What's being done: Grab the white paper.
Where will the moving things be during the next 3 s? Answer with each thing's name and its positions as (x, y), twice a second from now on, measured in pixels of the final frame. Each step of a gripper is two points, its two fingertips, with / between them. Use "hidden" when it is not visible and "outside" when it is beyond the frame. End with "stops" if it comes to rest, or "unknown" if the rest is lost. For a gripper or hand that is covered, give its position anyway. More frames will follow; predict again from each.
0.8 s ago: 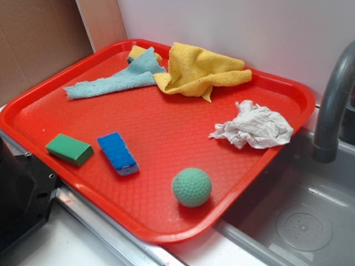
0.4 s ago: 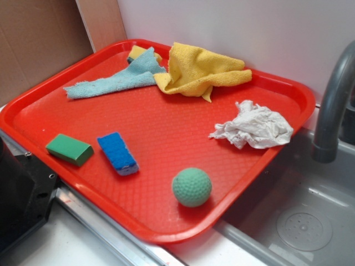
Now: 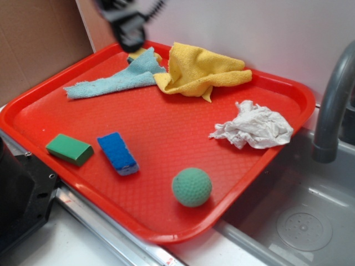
crumpled white paper: (255, 126) (262, 123) (269, 119) (272, 117) (258, 123) (187, 105) (38, 29)
robot's right gripper: (108, 15)/(127, 37) (230, 74)/(225, 108) (254, 122)/(224, 148) (282, 121)/(256, 146) (244, 126)/(238, 142) (188, 116)/(187, 126) (28, 30)/(32, 35)

